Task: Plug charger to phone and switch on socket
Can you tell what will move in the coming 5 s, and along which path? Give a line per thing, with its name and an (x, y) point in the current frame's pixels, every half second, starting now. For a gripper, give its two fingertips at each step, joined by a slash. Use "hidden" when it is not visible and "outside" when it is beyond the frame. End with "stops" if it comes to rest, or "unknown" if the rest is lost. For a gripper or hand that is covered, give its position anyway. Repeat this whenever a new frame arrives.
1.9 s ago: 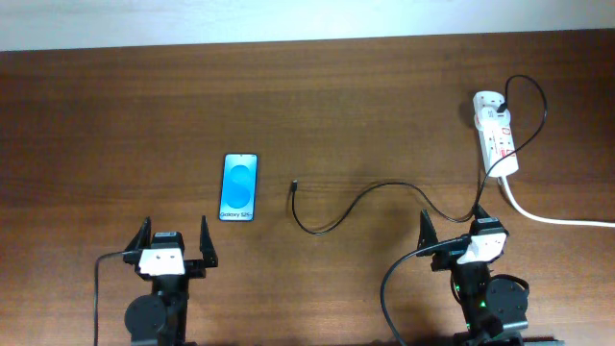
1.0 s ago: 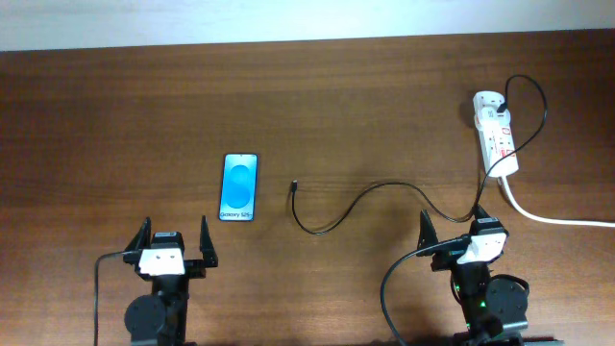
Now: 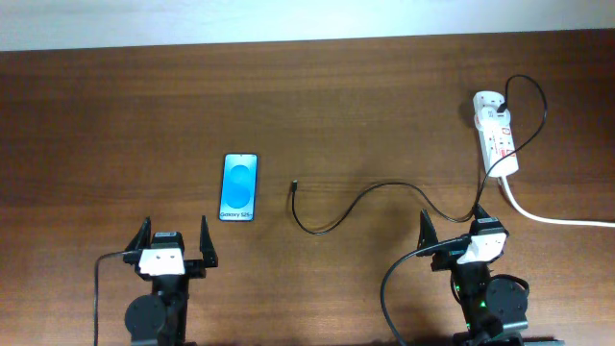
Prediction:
robot's left gripper: (150, 220)/(202, 218) (150, 220)/(202, 218) (149, 217)/(202, 215) (158, 185)/(213, 193) (183, 127)/(229, 135) (188, 124)/(233, 127) (202, 158)/(248, 157) (215, 177)/(258, 175) (218, 183)/(259, 182) (219, 186)/(258, 186) (222, 188)/(256, 187)
robot's right gripper: (425, 211)/(474, 205) (425, 211)/(474, 205) (424, 212)/(473, 205) (424, 201)/(475, 191) (427, 170)/(481, 166) (406, 160)/(455, 161) stops

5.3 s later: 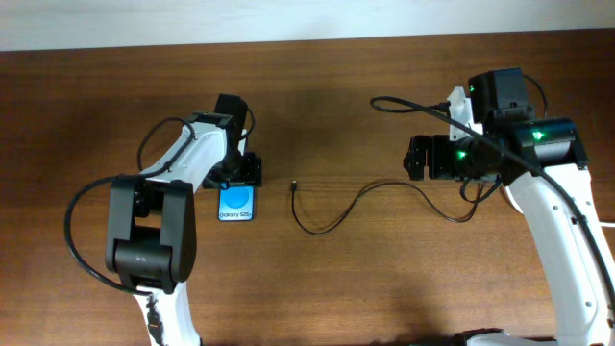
blue-screen smartphone: (236, 187) (246, 173) (274, 161) (283, 162) (304, 150) (305, 143) (283, 158) (273, 161) stops
robot's left gripper: (223, 187)/(255, 186) (232, 171)/(264, 168) (263, 159)/(291, 146) (276, 169)/(295, 141) (298, 161)/(307, 122) (303, 155)/(306, 113) (274, 179)/(286, 146) (265, 177)/(273, 146) (264, 177)/(273, 146) (268, 176)/(277, 144) (271, 176)/(279, 144)
robot's right gripper: (405, 162)/(454, 163) (405, 160)/(453, 161) (405, 157)/(453, 159) (430, 135)/(477, 153) (450, 132)/(496, 155) (449, 134)/(495, 157) (395, 133)/(435, 149) (314, 136)/(341, 147) (278, 156)/(294, 163) (279, 155)/(290, 162) (280, 157)/(281, 157)

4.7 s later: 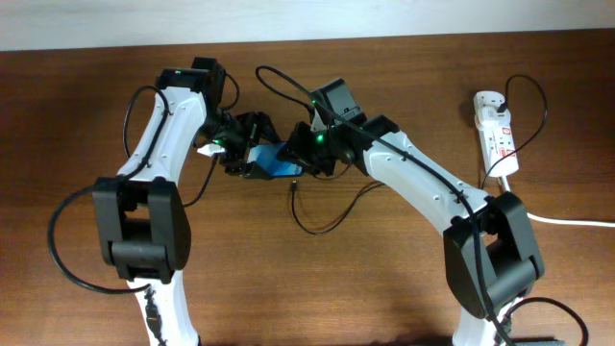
blue-screen smartphone: (274, 160) (275, 161) (276, 161) (318, 143) (336, 126) (338, 110) (334, 100) (326, 97) (327, 94) stops
robot's left gripper: (271, 175)/(279, 143) (271, 176)/(279, 144) (271, 179)/(280, 139) (276, 167)/(291, 124) (298, 116)/(310, 81) (301, 116)/(317, 87) (305, 103)/(319, 75) (309, 80)/(315, 66) (318, 79)/(322, 70) (323, 75)/(323, 74) (326, 75)/(326, 75)
robot's right gripper: (280, 155)/(287, 159) (280, 157)/(281, 157) (281, 158)/(281, 158) (316, 139)/(316, 139) (448, 122)/(448, 122) (399, 116)/(400, 116) (337, 103)/(337, 104) (331, 101)/(331, 101) (329, 100)/(329, 100) (330, 98)/(330, 98) (330, 90)/(325, 109)

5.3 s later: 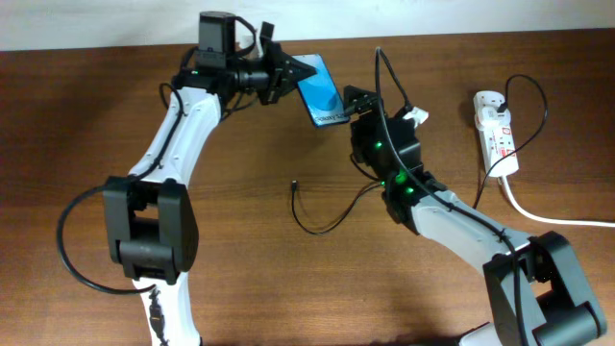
blue-screen smartphone: (320, 90) (258, 93) (208, 88) (208, 90) (212, 90) (228, 92) (271, 98) (285, 101) (289, 102) (294, 103) (298, 104)
black charger cable plug: (294, 186) (294, 186) (294, 186) (294, 186) (287, 175) (288, 161) (300, 167) (290, 167) (292, 166) (296, 162) (299, 159)
robot's left gripper: (315, 72)/(315, 71) (254, 75)/(254, 75) (198, 71)/(198, 70) (202, 73)/(202, 73) (203, 74)/(203, 73) (221, 71)/(221, 71) (287, 79)/(287, 79) (287, 79)/(287, 78) (288, 79)/(288, 78) (300, 82)/(300, 81) (300, 82)/(300, 81)
robot's right gripper: (349, 89)/(354, 121) (344, 137)/(371, 156) (304, 182)/(313, 183) (292, 195)/(299, 197) (291, 193)/(292, 193) (284, 175)/(284, 175) (315, 174)/(315, 174) (283, 185)/(283, 185) (296, 176)/(296, 176) stops

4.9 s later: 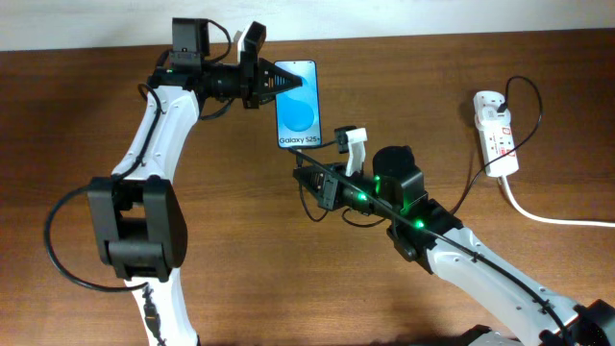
blue-screen smartphone: (298, 104) (298, 104) (298, 104) (298, 104) (299, 103) (299, 101) (303, 103) (305, 103) (306, 103) (301, 111) (288, 143)
black charger cable plug: (299, 159) (300, 158) (301, 158) (302, 157) (301, 157) (301, 156) (303, 156) (306, 156) (306, 155) (302, 157) (292, 184)
robot's left gripper: (300, 82)/(300, 81) (299, 82)/(299, 81) (299, 81)/(299, 80) (299, 81)/(299, 81) (301, 80)/(301, 79) (301, 79)/(301, 78) (307, 81)/(307, 80) (309, 81)/(309, 81) (311, 81)/(311, 81) (299, 82)/(299, 82) (287, 132)/(287, 132)
robot's right gripper: (298, 172)/(298, 172) (301, 170)/(301, 170) (300, 171)/(301, 171) (300, 171)/(301, 171) (300, 170)/(300, 170) (300, 170)/(300, 170) (302, 170)/(302, 170) (305, 168)/(306, 168) (304, 168)/(306, 168) (308, 162)/(324, 161) (315, 163)/(333, 163)

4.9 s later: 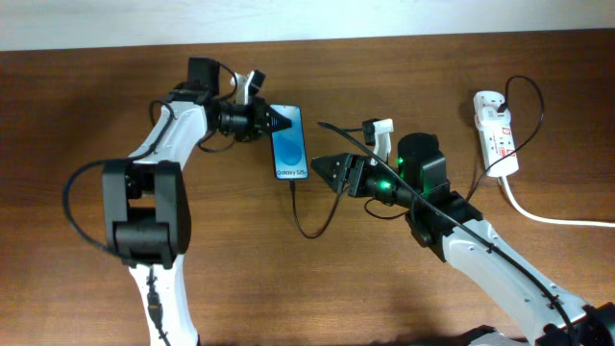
blue-screen smartphone: (288, 142) (285, 148) (281, 155) (279, 160) stops
black charger cable plug: (292, 184) (289, 188) (287, 193) stops
robot's left gripper: (289, 124)/(289, 123) (282, 140)/(288, 137) (261, 145)/(289, 137) (212, 122)/(249, 114) (191, 91)/(238, 83) stops
robot's right gripper: (315, 163)/(333, 163) (315, 163)/(333, 163) (318, 176)/(342, 176) (382, 157)/(420, 161) (585, 143)/outside (578, 118)/(602, 149) (509, 126)/(538, 149) stops

